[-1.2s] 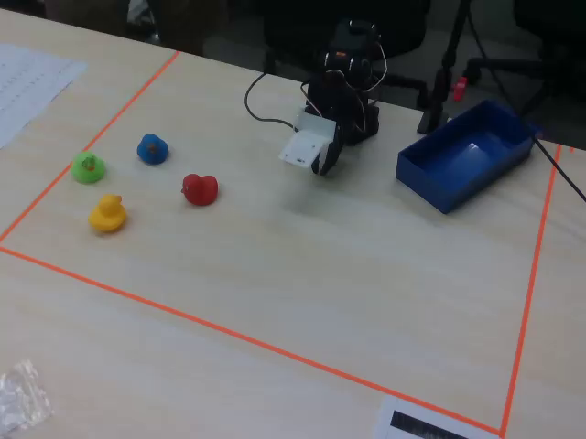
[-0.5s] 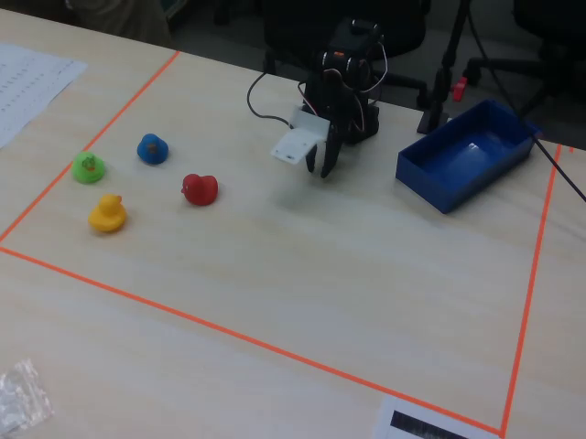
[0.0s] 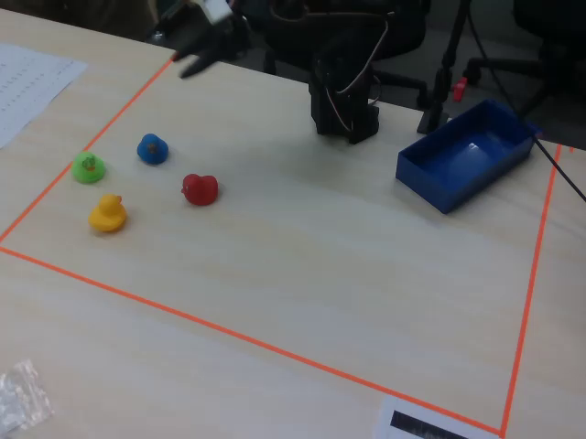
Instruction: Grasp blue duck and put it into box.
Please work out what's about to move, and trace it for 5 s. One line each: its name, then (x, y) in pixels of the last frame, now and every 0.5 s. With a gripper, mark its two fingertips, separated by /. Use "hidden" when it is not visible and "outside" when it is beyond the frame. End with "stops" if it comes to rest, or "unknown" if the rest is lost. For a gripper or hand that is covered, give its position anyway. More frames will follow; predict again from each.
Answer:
blue duck: (153, 149) (153, 149) (153, 149) (153, 149) (153, 149) (151, 144) (149, 138) (191, 133) (299, 129) (392, 127) (448, 131)
gripper: (164, 58)/(167, 72) (112, 58)/(105, 70) (133, 95)/(126, 110) (142, 116)/(137, 131) (147, 134)/(144, 150) (144, 134)/(140, 149) (145, 133)/(144, 137) (136, 123)/(135, 125) (268, 143)/(270, 145) (400, 130)/(405, 132) (460, 138)/(466, 138)

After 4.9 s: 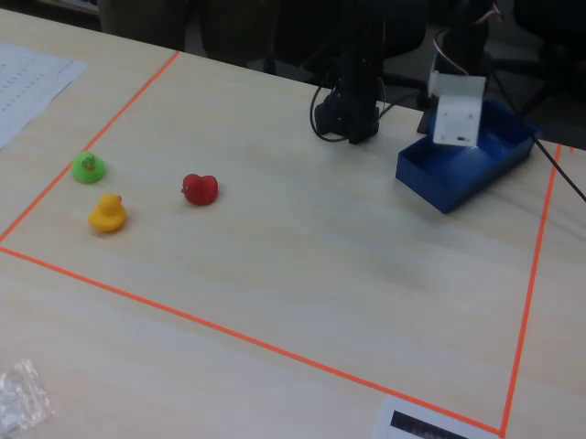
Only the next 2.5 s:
blue duck: (447, 125) (454, 149) (459, 155) stops
gripper: (451, 131)/(457, 132) (451, 156)/(456, 157) (428, 159)/(459, 161) (343, 152)/(343, 152) (305, 183)/(305, 183) (318, 174)/(320, 175)

